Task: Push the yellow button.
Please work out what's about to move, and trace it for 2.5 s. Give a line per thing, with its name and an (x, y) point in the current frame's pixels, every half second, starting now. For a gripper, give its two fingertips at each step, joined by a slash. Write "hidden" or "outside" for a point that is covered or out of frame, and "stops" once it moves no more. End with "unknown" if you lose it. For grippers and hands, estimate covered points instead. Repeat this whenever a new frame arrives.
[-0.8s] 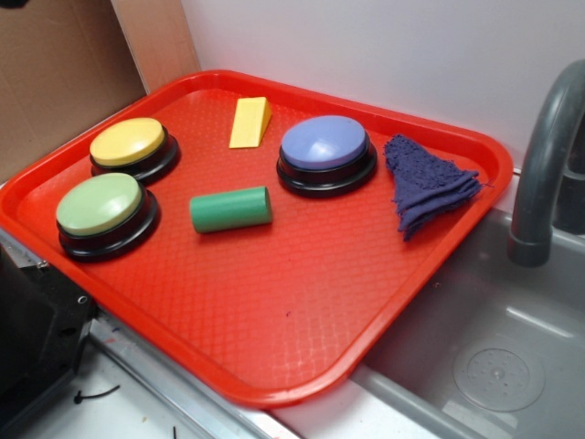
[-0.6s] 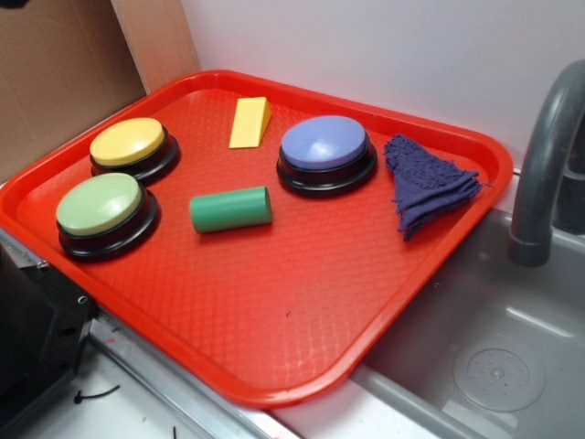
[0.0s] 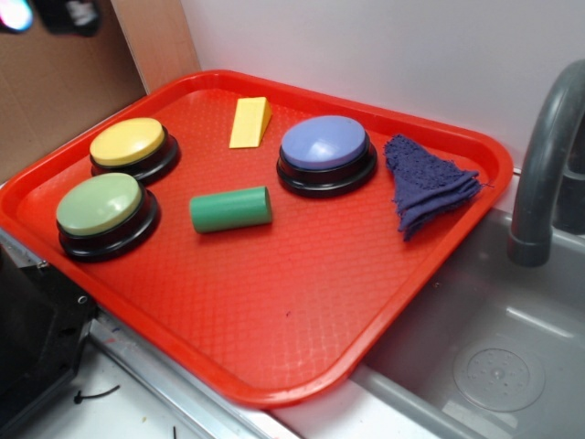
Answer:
robot's right gripper: (23, 33)/(81, 35) (87, 102)/(142, 102) (105, 126)/(157, 132) (104, 129)/(157, 137) (79, 88)/(135, 94) (70, 65)/(127, 71)

